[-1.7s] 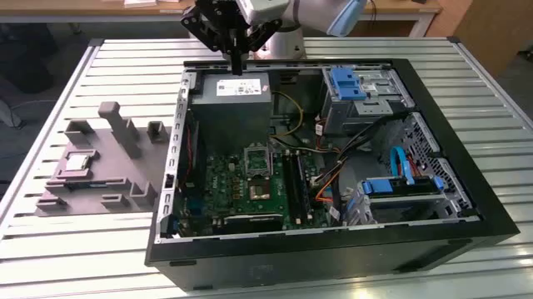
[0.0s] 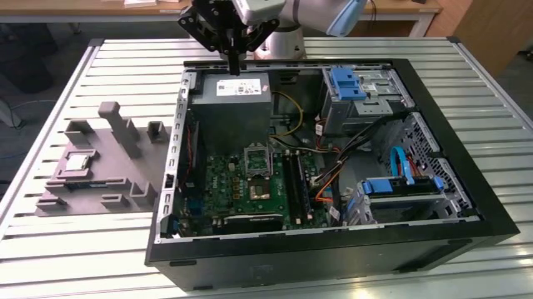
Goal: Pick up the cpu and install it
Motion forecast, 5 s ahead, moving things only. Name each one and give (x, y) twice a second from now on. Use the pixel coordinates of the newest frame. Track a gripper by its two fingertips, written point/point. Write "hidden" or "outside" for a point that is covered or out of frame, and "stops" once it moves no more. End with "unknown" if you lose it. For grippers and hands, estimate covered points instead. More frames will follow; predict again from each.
gripper: (237, 73)/(236, 73) (236, 73)/(236, 73) (235, 73)/(235, 73) (235, 73)/(234, 73) (234, 73)/(234, 73) (234, 73)/(233, 73) (233, 73)/(232, 73) (230, 75)/(230, 75) (228, 76)/(228, 76) stops

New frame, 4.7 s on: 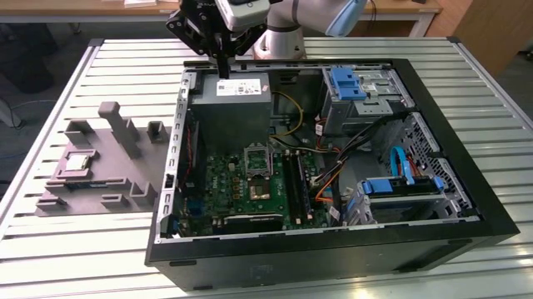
gripper: (226, 76)/(226, 76) (224, 77)/(224, 77) (222, 77)/(221, 77) (220, 77)/(219, 77) (218, 77)/(218, 77) (217, 77)/(217, 77) (216, 77)/(216, 77) stops

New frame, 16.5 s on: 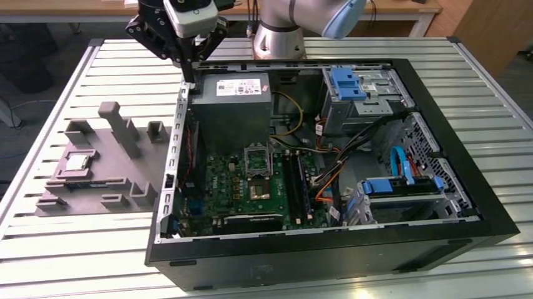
gripper: (193, 81)/(192, 81) (192, 81)/(192, 81) (190, 81)/(189, 81) (187, 81)/(186, 81) (184, 81)/(184, 81) (181, 81)/(181, 81) (178, 82)/(177, 82) (174, 82)/(174, 82) (171, 82)/(171, 82) stops

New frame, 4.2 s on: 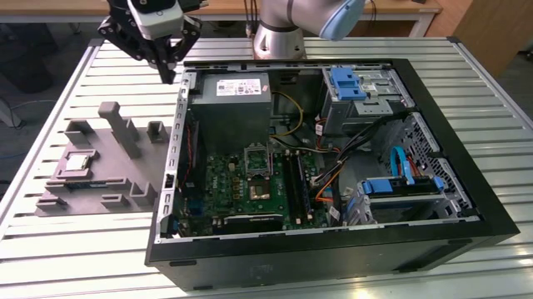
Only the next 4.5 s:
gripper: (170, 82)/(170, 82) (168, 82)/(168, 82) (168, 82)/(168, 82) (167, 82)/(167, 82) (165, 83)/(164, 83) (161, 83)/(161, 83) (158, 83)/(158, 83) (155, 83)/(155, 83) (152, 84)/(152, 84) (149, 84)/(149, 84)

